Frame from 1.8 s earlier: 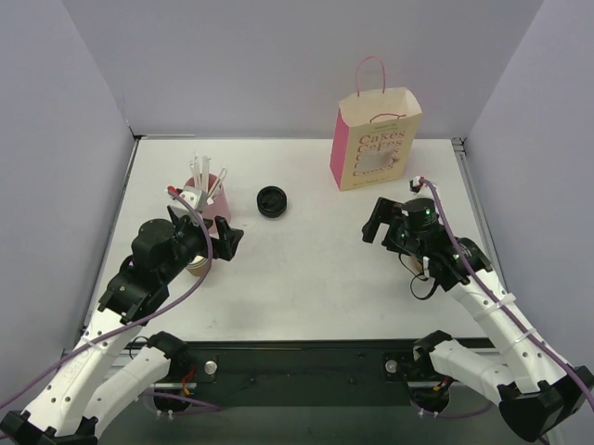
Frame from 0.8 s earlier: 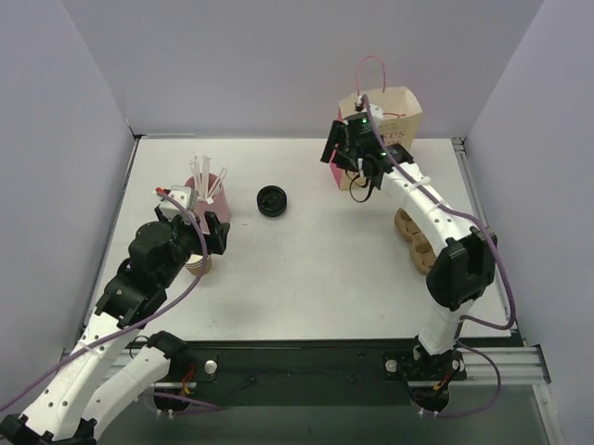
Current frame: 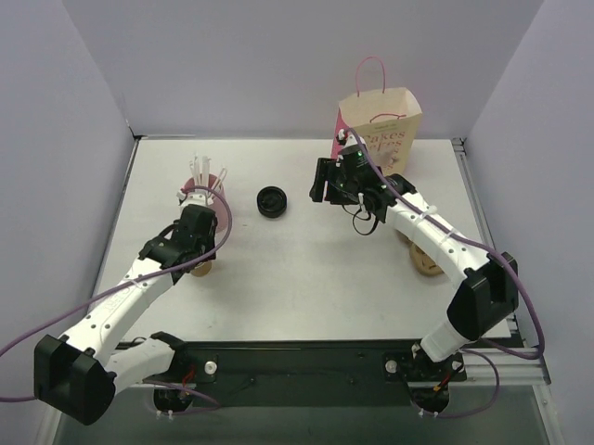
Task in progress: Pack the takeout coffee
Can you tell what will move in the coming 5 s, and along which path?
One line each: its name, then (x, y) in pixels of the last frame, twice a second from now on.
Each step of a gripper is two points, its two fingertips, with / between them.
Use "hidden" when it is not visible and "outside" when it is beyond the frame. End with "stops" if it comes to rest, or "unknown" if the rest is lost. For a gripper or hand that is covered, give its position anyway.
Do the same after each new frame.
brown paper cup: (199, 259) (195, 260) (191, 261) (189, 261) (190, 261) (192, 262) (204, 262) (212, 262) (213, 263) (212, 265) (208, 263)
stack of brown paper cups: (200, 262) (196, 263) (192, 264) (190, 265) (192, 264) (195, 265) (207, 265) (215, 265) (216, 266) (215, 268) (210, 268)
robot's left gripper: (193, 250)/(208, 248) (198, 250)/(206, 250) (202, 250)/(202, 250) (191, 251)/(191, 251) (196, 247)/(196, 247) (196, 246)/(196, 246) (212, 257)/(212, 257) (216, 254)/(216, 254) (218, 255)/(218, 255) (216, 258)/(216, 258) (213, 256)/(213, 256)
robot's right gripper: (312, 195)/(330, 196) (314, 199)/(332, 199) (317, 201)/(335, 201) (319, 202)/(338, 202) (309, 209)/(326, 210) (274, 223)/(290, 224) (240, 230)/(250, 235) (223, 234)/(232, 238) (217, 242)/(227, 246) (218, 248)/(227, 251) (221, 252)/(229, 254)

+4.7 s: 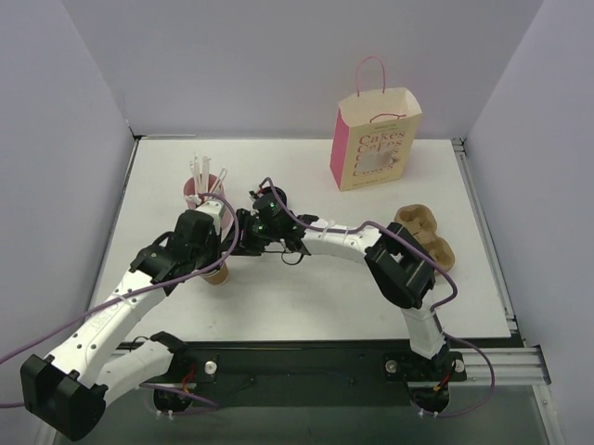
brown paper cup: (212, 265) (206, 261) hidden (291, 235) (304, 245) (312, 254) stops
robot's left gripper: (216, 257)/(216, 257) (208, 249)/(208, 249) (203, 222)/(203, 222) (279, 219)/(279, 219) (320, 245)/(320, 245) (318, 243)/(328, 250) (277, 195)/(290, 201) (282, 195)/(294, 201) (279, 198)/(290, 203) (281, 200)/(288, 203) (283, 203)/(286, 204)
robot's right gripper: (221, 251)/(229, 254) (219, 250)/(228, 252) (262, 231)/(272, 233) (343, 248)/(370, 247) (367, 257)/(399, 258) (363, 261)/(396, 261) (359, 263)/(392, 262) (356, 262)/(389, 260) stops

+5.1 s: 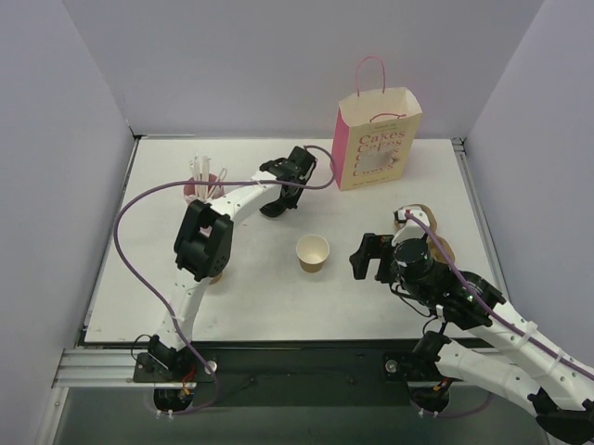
black cup lid: (272, 199) (274, 195) (282, 199) (289, 218) (292, 224) (292, 225) (290, 225) (288, 222) stops
robot's left gripper: (283, 203)/(286, 204) (286, 190)/(290, 191) (289, 209)/(293, 210) (294, 233)/(295, 235) (295, 227)/(296, 229) (295, 228)/(295, 231) (295, 231)/(295, 233) (290, 227)/(291, 229) (289, 224)/(289, 226) stops
robot's right gripper: (351, 259)/(384, 257) (344, 253)/(377, 251) (322, 240)/(342, 235) (306, 238)/(316, 231) (300, 233)/(302, 233) (295, 234)/(296, 234) (291, 237)/(291, 238) (296, 236)/(296, 236) (295, 237)/(295, 237) (295, 226)/(293, 226) (291, 227)/(290, 227)

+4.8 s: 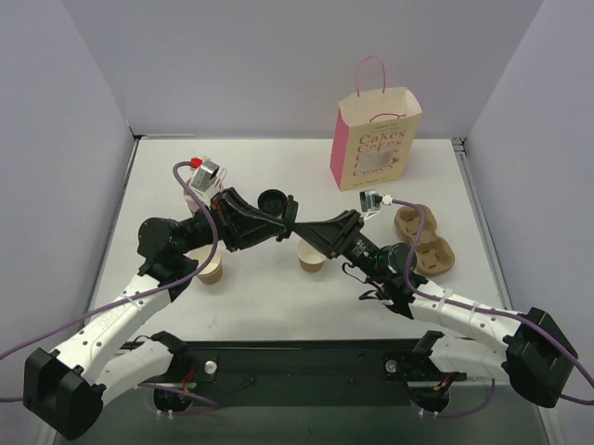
black cup lid: (287, 219) (291, 218) (306, 224) (318, 243) (312, 243) (314, 247) stops
robot's left gripper: (286, 223)/(285, 225) (285, 224)/(284, 228) (273, 219)/(282, 232) (234, 224)/(258, 237) (203, 221)/(232, 231) (202, 222)/(232, 232) (202, 222)/(232, 232) (202, 222)/(232, 232) (242, 229)/(261, 235) (275, 242)/(289, 245) (285, 248)/(297, 250)
robot's right gripper: (292, 227)/(291, 227) (291, 226)/(291, 226) (318, 227)/(318, 227) (336, 243)/(336, 243) (326, 237)/(326, 237) (326, 240)/(326, 240) (326, 242)/(326, 242) (320, 241)/(332, 236) (318, 242)/(337, 238) (311, 242)/(327, 240) (312, 247)/(323, 246)

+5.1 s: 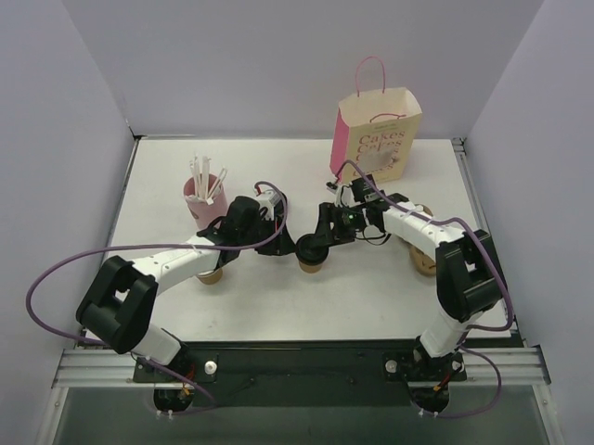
robot's left gripper: (286, 247)/(298, 248) (285, 245)/(297, 245) (286, 237)/(303, 238) (294, 242)/(309, 244) (295, 240)/(310, 243) (295, 240)/(310, 243) (295, 241)/(309, 244) (295, 242)/(309, 244) (291, 230)/(309, 232) (267, 213)/(291, 221) (230, 228)/(257, 238)
robot's right gripper: (312, 247)/(322, 247) (315, 246)/(323, 246) (314, 245)/(322, 246) (314, 247)/(325, 248) (324, 236)/(333, 237) (330, 237)/(337, 238) (329, 245)/(335, 246) (329, 245)/(335, 246) (328, 236)/(338, 237) (322, 240)/(333, 239) (319, 246)/(323, 245)

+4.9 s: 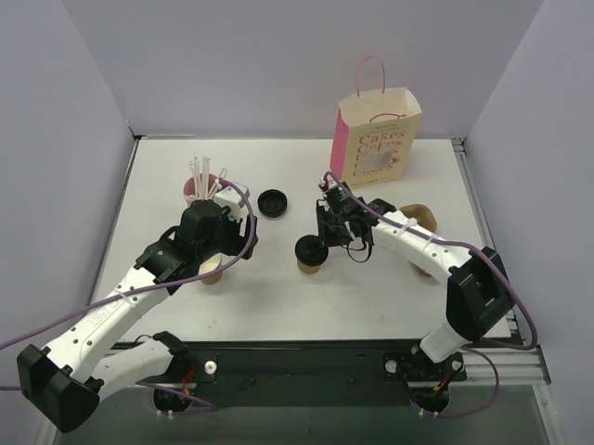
brown paper cup: (310, 256) (307, 258) (306, 259) (306, 259) (306, 259) (306, 259) (306, 259) (306, 259) (309, 256) (315, 250) (329, 236)
black cup lid: (311, 249) (307, 252) (306, 252) (306, 252) (306, 252) (306, 252) (306, 252) (306, 252) (309, 250) (315, 244) (329, 229)
pink and cream paper bag: (375, 139) (375, 139) (375, 139) (375, 139) (376, 140) (372, 156) (354, 166) (373, 154) (383, 153) (391, 156) (397, 161)
robot's left gripper: (231, 228)/(257, 238) (221, 222)/(249, 232) (219, 225)/(247, 235) (220, 225)/(248, 235) (222, 225)/(249, 236) (222, 225)/(250, 236) (252, 242)/(276, 256) (277, 264)/(293, 272) (283, 269)/(295, 272) (295, 260)/(307, 264) (315, 236)/(327, 239)
robot's right gripper: (320, 246)/(324, 245) (308, 240)/(321, 237) (323, 156)/(344, 153) (329, 126)/(352, 116) (350, 124)/(350, 124) (346, 138)/(346, 138) (353, 135)/(353, 135) (369, 126)/(369, 126) (388, 126)/(388, 126) (394, 134)/(394, 134) (409, 137)/(409, 137)

